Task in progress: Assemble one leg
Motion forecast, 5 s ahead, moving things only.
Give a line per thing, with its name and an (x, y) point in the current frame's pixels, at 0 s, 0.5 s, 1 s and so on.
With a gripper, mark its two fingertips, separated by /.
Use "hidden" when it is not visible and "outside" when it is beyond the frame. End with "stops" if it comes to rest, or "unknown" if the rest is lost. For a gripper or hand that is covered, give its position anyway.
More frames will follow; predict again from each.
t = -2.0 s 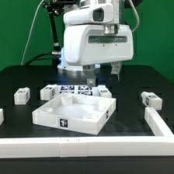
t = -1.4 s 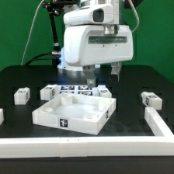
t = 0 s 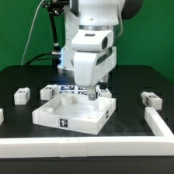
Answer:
white square tabletop: (76, 112) (76, 112) (76, 112) (76, 112) (76, 112) (75, 113) (76, 113) (82, 119) (82, 119) (92, 124) (100, 124)
gripper: (94, 99)/(102, 90) (88, 97)/(96, 88) (86, 99)/(94, 90) (83, 107)/(92, 97) (84, 106)/(89, 100) (86, 103)/(87, 102) (86, 103)/(87, 102) (86, 106)/(87, 105) (86, 106)/(86, 105) (89, 111)/(89, 110) (90, 112)/(89, 110)

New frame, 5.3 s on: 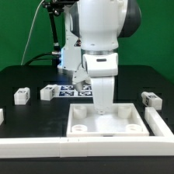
white square tabletop: (105, 124) (117, 126) stops
gripper: (100, 112)/(100, 111) (111, 114)/(111, 113) (111, 114)/(111, 113) (112, 119)/(110, 108) (112, 119)/(110, 108) (120, 101)/(120, 92) (119, 100)/(123, 91) (126, 96)/(144, 90) (143, 94)/(164, 89) (141, 92)/(162, 88) (137, 93)/(158, 90)

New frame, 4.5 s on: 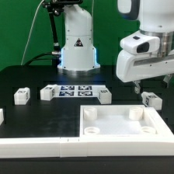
white table leg with tags: (152, 100) (152, 100) (152, 100) (153, 100) (153, 100) (153, 94) (152, 84) (153, 85) (152, 87) (149, 87) (149, 88)
gripper: (141, 92)/(162, 88) (137, 93)/(158, 90) (142, 98)/(163, 95) (142, 101)/(162, 97) (148, 100)/(156, 98) (147, 99)/(156, 98) (145, 82)/(154, 79) (148, 86)/(157, 84) (142, 87)/(152, 84) (140, 90)/(149, 88) (141, 91)/(152, 89)

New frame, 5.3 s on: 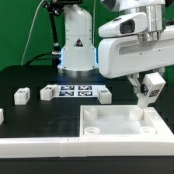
white table leg with tags: (151, 90) (150, 94) (151, 101) (153, 106) (154, 110) (150, 112) stops
gripper: (142, 92)/(153, 90) (140, 97)/(151, 94) (142, 102)/(153, 100) (144, 110)/(156, 108) (145, 112)/(156, 110) (141, 114)/(153, 113) (137, 116)/(156, 113) (134, 116)/(159, 112) (135, 102)/(161, 98) (135, 109)/(161, 103) (137, 106)/(162, 98)

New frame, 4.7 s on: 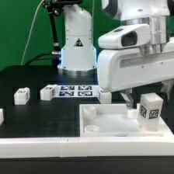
white table leg with tags: (150, 113) (150, 113) (149, 112) (148, 111) stops
gripper: (135, 108)/(161, 102) (138, 108)/(164, 100) (142, 107)/(154, 103) (140, 107)/(153, 105) (141, 105)/(155, 106) (145, 104)/(157, 107) (138, 103)/(167, 107) (136, 109)/(167, 104) (137, 110)/(161, 102) (143, 108)/(155, 104) (140, 108)/(155, 106)

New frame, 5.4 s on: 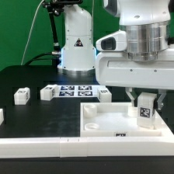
gripper: (140, 107)/(154, 108) (142, 106)/(154, 109) (135, 104)/(164, 109) (135, 107)/(167, 105) (135, 110)/(161, 103) (142, 108)/(154, 105) (141, 107)/(155, 106) (141, 105)/(155, 109) (143, 105)/(153, 110) (135, 104)/(166, 110) (134, 108)/(166, 107)

